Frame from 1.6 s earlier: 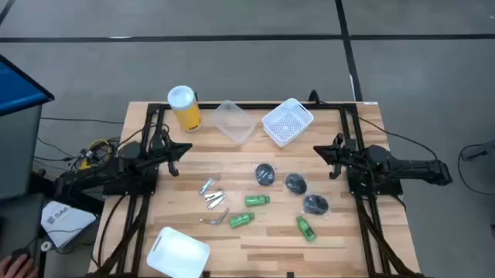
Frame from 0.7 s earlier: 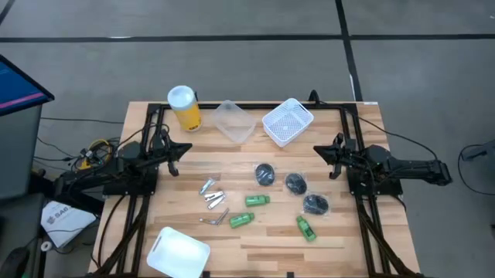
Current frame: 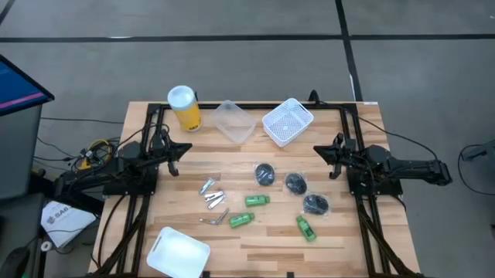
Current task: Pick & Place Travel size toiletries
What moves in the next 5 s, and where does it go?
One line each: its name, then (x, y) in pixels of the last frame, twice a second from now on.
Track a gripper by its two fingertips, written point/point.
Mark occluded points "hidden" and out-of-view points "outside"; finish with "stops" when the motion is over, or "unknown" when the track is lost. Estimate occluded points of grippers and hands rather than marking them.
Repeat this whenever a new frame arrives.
black disc in plastic wrap: (316, 204) (316, 204) (316, 204) (316, 204) (316, 204) (316, 204) (316, 204) (316, 203) (318, 198) (324, 185) (303, 133)
robot's right gripper: (314, 147)/(314, 147) (314, 146)/(314, 146) (324, 137)/(324, 137) (327, 135)/(327, 135) (319, 175)/(325, 165) (330, 210)/(338, 197) (325, 219)/(338, 213) (323, 218)/(331, 216) (328, 216)/(328, 216) (327, 200)/(327, 200) (305, 144)/(305, 144)

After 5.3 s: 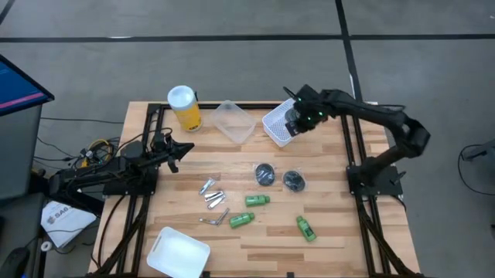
black disc in plastic wrap: (294, 117) (290, 121) (287, 124) stops
black disc in plastic wrap: (294, 181) (294, 181) (294, 181) (294, 181) (294, 181) (294, 180) (295, 179) (297, 176) (291, 146) (286, 124) (286, 122)
robot's right gripper: (296, 131)/(296, 131) (290, 126)/(290, 126) (294, 130)/(301, 125) (306, 162)/(316, 154) (304, 186)/(313, 178) (307, 192)/(314, 185) (310, 187)/(310, 187) (304, 185)/(304, 185) (288, 148)/(288, 148) (288, 122)/(288, 122) (290, 129)/(291, 128)

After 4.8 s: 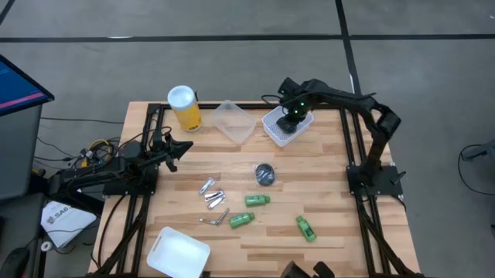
black disc in plastic wrap: (265, 174) (265, 174) (265, 174) (265, 174) (265, 174) (265, 174) (263, 174) (270, 155) (282, 128) (286, 122) (287, 122)
robot's right gripper: (290, 125)/(290, 125) (288, 127)/(293, 123) (287, 134)/(294, 127) (282, 168)/(290, 158) (275, 184)/(282, 173) (272, 185)/(278, 176) (275, 181)/(275, 181) (275, 171)/(275, 171) (286, 123)/(286, 123) (287, 125)/(287, 125) (285, 127)/(290, 124)

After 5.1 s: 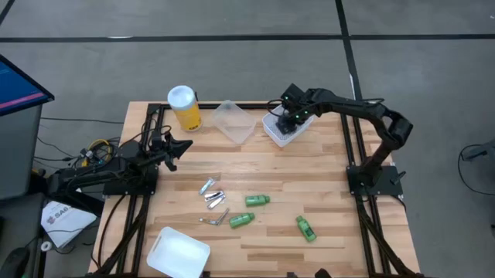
silver nail clipper: (207, 186) (207, 186) (207, 186) (207, 186) (207, 186) (207, 186) (207, 186) (207, 186) (207, 186) (212, 175) (226, 148)
robot's left gripper: (193, 141)/(193, 141) (193, 141)/(193, 141) (190, 137)/(190, 137) (180, 126)/(180, 126) (216, 150)/(216, 150) (209, 158)/(214, 166) (203, 172)/(210, 181) (202, 178)/(210, 186) (208, 183)/(210, 185) (215, 177)/(216, 178) (229, 145)/(229, 146)
robot's right gripper: (285, 127)/(291, 123) (287, 108)/(292, 102) (329, 130)/(328, 124) (352, 141)/(352, 140) (356, 146)/(356, 146) (350, 151)/(350, 151) (346, 153)/(346, 152) (339, 156)/(339, 156) (337, 157)/(337, 157) (337, 157)/(337, 157) (322, 164)/(322, 164)

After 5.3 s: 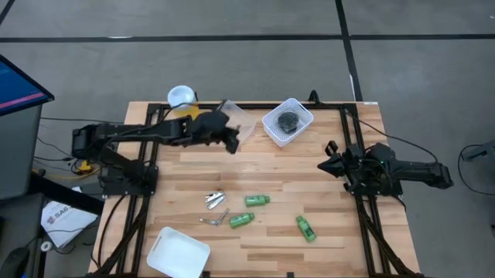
silver nail clipper with raised lever: (216, 219) (216, 219) (216, 219) (216, 219) (216, 219) (216, 219) hidden hidden hidden (220, 208) (226, 166)
robot's left gripper: (238, 129)/(238, 130) (237, 118)/(237, 119) (238, 123)/(238, 123) (237, 123)/(241, 126) (228, 149)/(232, 158) (212, 204)/(214, 216) (221, 214)/(223, 225) (221, 215)/(223, 226) (219, 217)/(219, 218) (222, 214)/(222, 214) (230, 144)/(230, 144)

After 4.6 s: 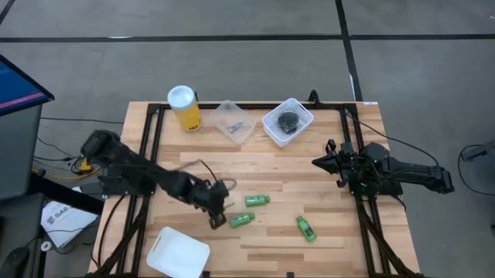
silver nail clipper with raised lever: (220, 208) (227, 156) (234, 114) (236, 116) (236, 123) (237, 128) stops
robot's left gripper: (224, 208)/(224, 208) (232, 131)/(232, 131) (237, 107)/(237, 108) (239, 111)/(239, 111) (239, 118)/(240, 118) (241, 124)/(242, 125) (244, 124)/(250, 127) (224, 165)/(229, 172) (218, 184)/(224, 192) (213, 184)/(222, 195) (215, 187)/(222, 197)

